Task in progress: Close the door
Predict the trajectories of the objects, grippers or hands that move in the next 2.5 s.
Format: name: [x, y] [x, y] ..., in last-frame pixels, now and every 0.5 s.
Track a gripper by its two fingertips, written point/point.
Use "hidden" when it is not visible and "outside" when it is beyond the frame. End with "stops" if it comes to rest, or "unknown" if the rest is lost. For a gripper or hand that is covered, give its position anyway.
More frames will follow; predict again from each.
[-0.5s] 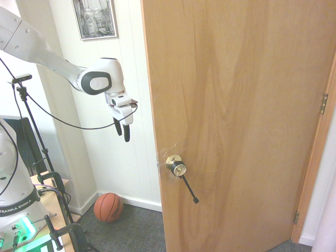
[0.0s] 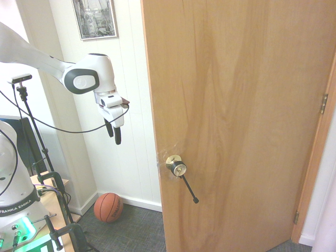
wooden door with brass knob: [237, 123] [237, 123] [237, 123] [237, 123] [236, 121] [236, 113]
gripper: [119, 143]/[112, 136] [109, 145]/[105, 134] [122, 162]/[120, 146] [159, 167]/[159, 148] [174, 156]/[171, 140] [153, 114]/[149, 104]

